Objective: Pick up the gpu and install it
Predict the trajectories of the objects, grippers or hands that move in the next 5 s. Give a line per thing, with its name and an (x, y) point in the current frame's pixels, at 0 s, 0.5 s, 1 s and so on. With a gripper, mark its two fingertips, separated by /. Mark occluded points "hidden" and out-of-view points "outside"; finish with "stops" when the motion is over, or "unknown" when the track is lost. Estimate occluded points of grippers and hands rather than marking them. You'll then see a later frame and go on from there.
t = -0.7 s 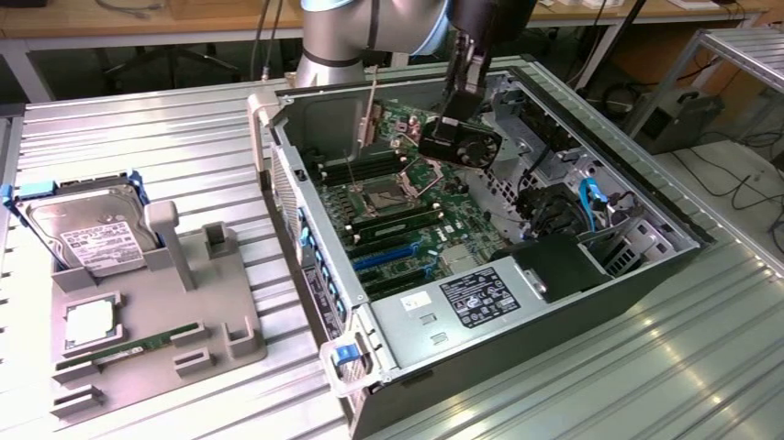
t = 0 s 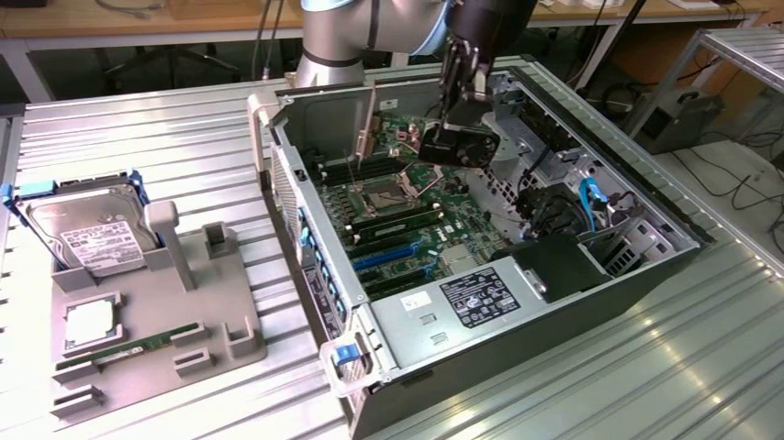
graphics card with black fan: (431, 138) (430, 143) (430, 148) (429, 154) (429, 160) (428, 166) (426, 174) (417, 184) (408, 193) (401, 200) (398, 207)
gripper: (442, 133)/(444, 142) (441, 136)/(444, 145) (439, 140)/(444, 149) (438, 143)/(444, 152) (437, 145)/(444, 154) (437, 150)/(444, 159) (437, 160)/(444, 169) (427, 173)/(434, 183) (415, 184)/(422, 194) (407, 191)/(414, 201) (406, 197)/(412, 206)

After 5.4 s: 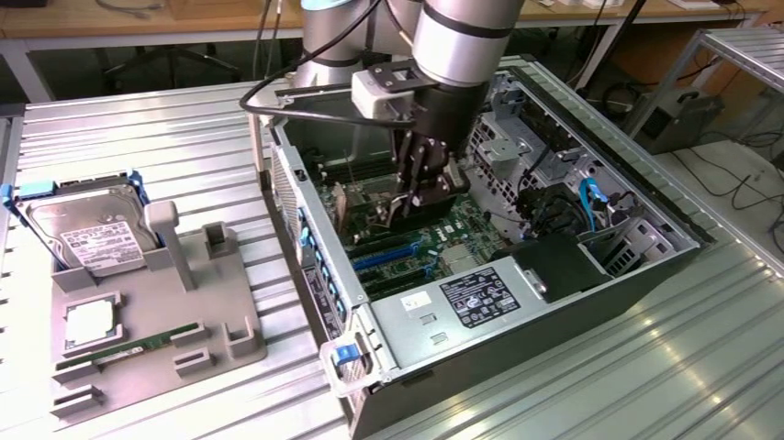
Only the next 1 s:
gripper: (405, 202)/(411, 212) (401, 211)/(407, 220) (400, 218)/(406, 228)

